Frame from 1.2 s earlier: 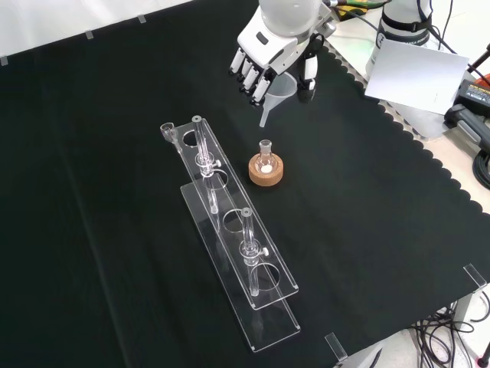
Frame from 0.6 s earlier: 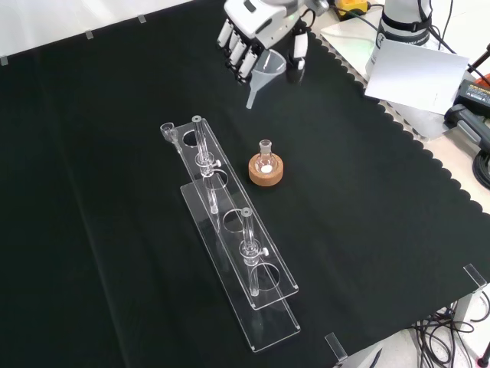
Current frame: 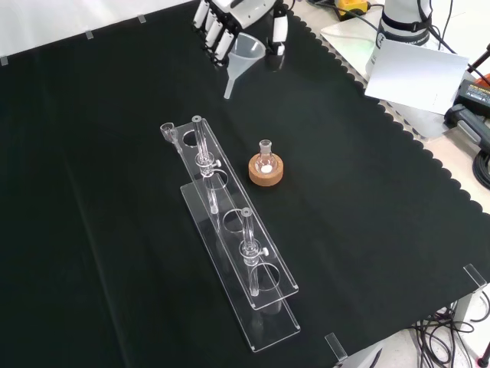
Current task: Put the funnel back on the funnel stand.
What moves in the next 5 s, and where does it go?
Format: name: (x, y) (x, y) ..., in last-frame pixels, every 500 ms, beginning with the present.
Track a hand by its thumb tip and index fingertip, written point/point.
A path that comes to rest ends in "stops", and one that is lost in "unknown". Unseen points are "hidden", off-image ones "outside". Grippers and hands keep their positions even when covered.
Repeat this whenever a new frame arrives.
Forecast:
translucent plastic funnel: (243, 56) (236, 67) (225, 75) (209, 79) (195, 83) (197, 86) (199, 88) (199, 93) (199, 97) (198, 102) (197, 108)
five-fingered robot hand: (274, 63)/(218, 65) (266, 72)/(211, 76) (254, 79)/(201, 85) (238, 81)/(185, 90) (224, 84)/(172, 95) (225, 88)/(172, 98) (228, 89)/(175, 101) (228, 93)/(175, 106) (228, 98)/(175, 111) (227, 102)/(175, 116) (226, 107)/(175, 121)

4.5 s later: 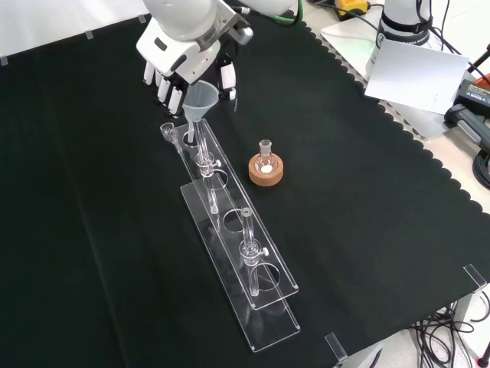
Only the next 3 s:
translucent plastic funnel: (198, 102) (197, 108) (196, 114) (195, 120) (194, 123) (194, 126) (193, 129)
five-fingered robot hand: (227, 102)/(175, 116) (226, 107)/(175, 121) (225, 112)/(174, 127) (224, 117)/(173, 133) (229, 107)/(172, 119) (235, 97)/(171, 106) (240, 87)/(170, 92)

